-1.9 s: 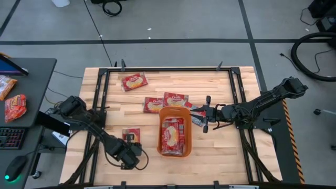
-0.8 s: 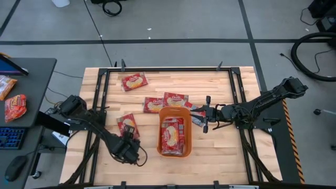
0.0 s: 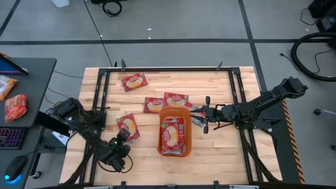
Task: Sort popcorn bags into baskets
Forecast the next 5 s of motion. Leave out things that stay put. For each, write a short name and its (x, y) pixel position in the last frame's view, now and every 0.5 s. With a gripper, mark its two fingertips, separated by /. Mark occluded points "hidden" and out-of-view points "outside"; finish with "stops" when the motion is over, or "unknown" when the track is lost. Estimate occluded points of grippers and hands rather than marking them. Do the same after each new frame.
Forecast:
red popcorn bag: (128, 127) (127, 127) (127, 127) (131, 127) (143, 125) (156, 125) (172, 127) (178, 132) stops
robot's left gripper: (125, 136)/(121, 141) (129, 137)/(126, 141) (131, 139)/(131, 140) (132, 139)/(132, 140) (140, 136)/(140, 137) (159, 134)/(158, 134) (169, 138)/(168, 138) (172, 140)/(169, 142) (162, 129)/(160, 133) (147, 112)/(146, 117) (139, 99)/(138, 103)

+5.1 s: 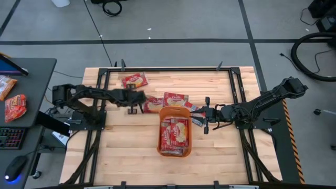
red popcorn bag: (134, 81) (134, 81) (134, 81) (135, 81) (138, 82) (146, 87) (156, 90) (165, 98) (169, 103) (169, 107) (173, 115)
robot's left gripper: (136, 96)/(137, 100) (130, 85)/(132, 91) (131, 85)/(132, 91) (128, 86)/(129, 91) (129, 88)/(129, 89) (137, 90)/(137, 90) (144, 92)/(144, 92) (154, 98)/(154, 98) (157, 102)/(157, 103) (155, 100)/(155, 105) (145, 96)/(146, 102)
robot's right gripper: (189, 116)/(190, 113) (189, 116)/(190, 113) (190, 117)/(190, 114) (190, 118)/(190, 114) (190, 118)/(190, 114) (188, 115)/(189, 112) (176, 111)/(177, 107) (174, 104)/(176, 96) (175, 104)/(176, 98) (175, 107)/(176, 105) (180, 120)/(181, 119)

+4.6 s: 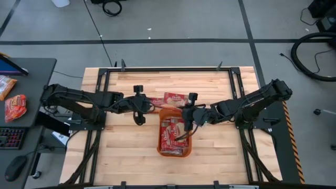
red popcorn bag: (170, 108) (174, 116) (178, 124) stops
robot's left gripper: (153, 99)/(153, 105) (143, 95)/(145, 101) (142, 98)/(143, 104) (146, 108)/(146, 115) (145, 109)/(145, 116) (143, 107)/(143, 112) (144, 109)/(144, 112) (143, 109)/(143, 109) (143, 102)/(143, 102) (148, 98)/(148, 98) (153, 102)/(153, 102)
robot's right gripper: (176, 109)/(176, 108) (180, 122)/(181, 121) (182, 124)/(182, 123) (179, 139)/(181, 132) (179, 138)/(182, 129) (181, 139)/(184, 130) (180, 139)/(183, 130) (179, 136)/(182, 127) (174, 127)/(176, 118) (172, 120)/(174, 111) (168, 112)/(170, 103)

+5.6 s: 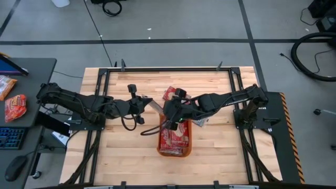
red popcorn bag: (154, 106) (154, 107) (156, 108) (158, 110) (165, 116) (171, 122) (175, 125) (178, 126) stops
robot's left gripper: (153, 99)/(153, 99) (154, 99)/(154, 99) (156, 101)/(156, 102) (155, 103)/(156, 106) (153, 120)/(151, 126) (152, 126)/(149, 132) (156, 128)/(153, 134) (157, 130)/(155, 136) stops
robot's right gripper: (163, 112)/(165, 104) (158, 112)/(160, 105) (158, 110)/(159, 105) (162, 112)/(162, 110) (173, 126)/(173, 125) (181, 133)/(179, 132) (179, 129)/(178, 128) (188, 128)/(183, 124) (199, 128)/(195, 122) (206, 126)/(206, 119) (206, 121)/(208, 116)

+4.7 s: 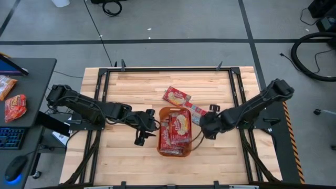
red popcorn bag: (180, 133) (180, 133) (180, 133) (179, 133) (179, 133) (177, 133) (175, 132) (173, 133) stops
red popcorn bag: (178, 127) (178, 127) (178, 127) (178, 127) (177, 127) (176, 128) (173, 128) (171, 129) stops
red popcorn bag: (180, 126) (180, 126) (179, 127) (178, 128) (177, 128) (175, 129) (172, 129) (170, 130) stops
red popcorn bag: (195, 114) (195, 114) (195, 114) (195, 115) (193, 116) (190, 118) (186, 117) (183, 117) stops
orange plastic basket: (174, 132) (174, 132) (174, 132) (174, 132) (173, 132) (172, 132) (170, 133) (168, 134) stops
robot's right gripper: (205, 125)/(206, 118) (206, 118)/(209, 113) (205, 114)/(208, 109) (201, 117)/(204, 114) (200, 123)/(202, 120) (199, 124)/(201, 122) (194, 122)/(196, 120) (191, 121)/(191, 121) (190, 117)/(190, 117) (192, 118)/(192, 117) (194, 132)/(193, 128)

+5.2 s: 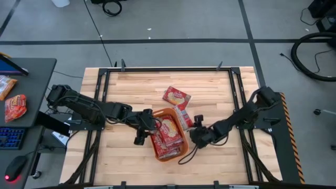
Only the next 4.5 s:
red popcorn bag: (183, 117) (181, 117) (183, 116) (184, 114) (183, 112) (184, 113) (182, 114) (177, 124) (173, 133) (173, 140)
robot's left gripper: (156, 129)/(155, 135) (156, 129)/(154, 135) (156, 129)/(154, 135) (160, 127)/(158, 133) (174, 120)/(174, 130) (176, 113)/(178, 123) (175, 113)/(177, 124) (164, 113)/(164, 125) (154, 106)/(155, 118) (148, 108)/(150, 119)
robot's right gripper: (192, 132)/(191, 126) (189, 129)/(189, 123) (189, 126)/(189, 126) (192, 118)/(192, 118) (190, 113)/(190, 113) (184, 109)/(184, 109) (183, 109)/(183, 109) (182, 114)/(182, 114) (177, 129)/(177, 129) (171, 129)/(171, 129)

